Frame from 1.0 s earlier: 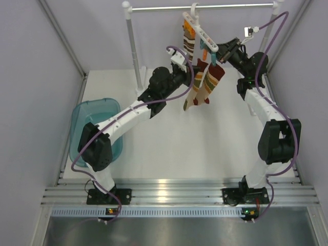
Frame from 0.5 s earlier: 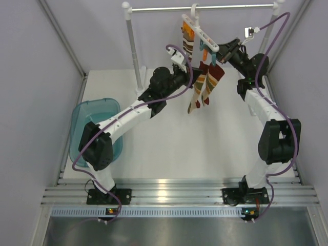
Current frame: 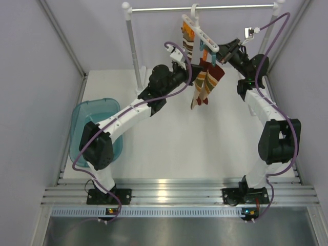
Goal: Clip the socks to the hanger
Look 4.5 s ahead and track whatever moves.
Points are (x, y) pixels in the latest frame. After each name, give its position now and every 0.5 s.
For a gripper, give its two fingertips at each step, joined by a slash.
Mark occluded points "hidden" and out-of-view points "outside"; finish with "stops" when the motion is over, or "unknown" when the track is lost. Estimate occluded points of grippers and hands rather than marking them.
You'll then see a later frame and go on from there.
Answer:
beige sock with colorful stripes: (199, 84) (197, 84) (196, 83) (200, 81) (200, 81) (201, 80) (202, 79) (203, 78) (204, 75) (208, 75)
beige sock with colorful stripes: (211, 84) (211, 84) (210, 84) (211, 83) (211, 83) (212, 83) (212, 83) (212, 85) (214, 81) (219, 79)
brown sock with white stripes: (187, 50) (187, 50) (187, 50) (187, 50) (186, 51) (187, 51) (188, 51) (185, 48) (174, 45) (159, 49)
brown sock with white stripes: (189, 54) (188, 55) (189, 55) (188, 55) (188, 55) (188, 56) (189, 55) (187, 53) (178, 50) (170, 54)
robot's left gripper: (202, 67)/(202, 67) (201, 67)/(201, 67) (199, 66)/(199, 66) (203, 64)/(203, 64) (204, 63)/(204, 63) (205, 63)/(205, 63) (207, 61)/(207, 61) (204, 60)/(209, 62) (185, 70)/(197, 74) (144, 78)/(159, 79)
robot's right gripper: (205, 46)/(205, 47) (205, 47)/(206, 47) (205, 47)/(206, 47) (206, 47)/(206, 47) (206, 47)/(206, 47) (206, 46)/(206, 46) (205, 48)/(206, 47) (208, 48)/(209, 49) (228, 50)/(231, 53) (247, 65)/(258, 66)

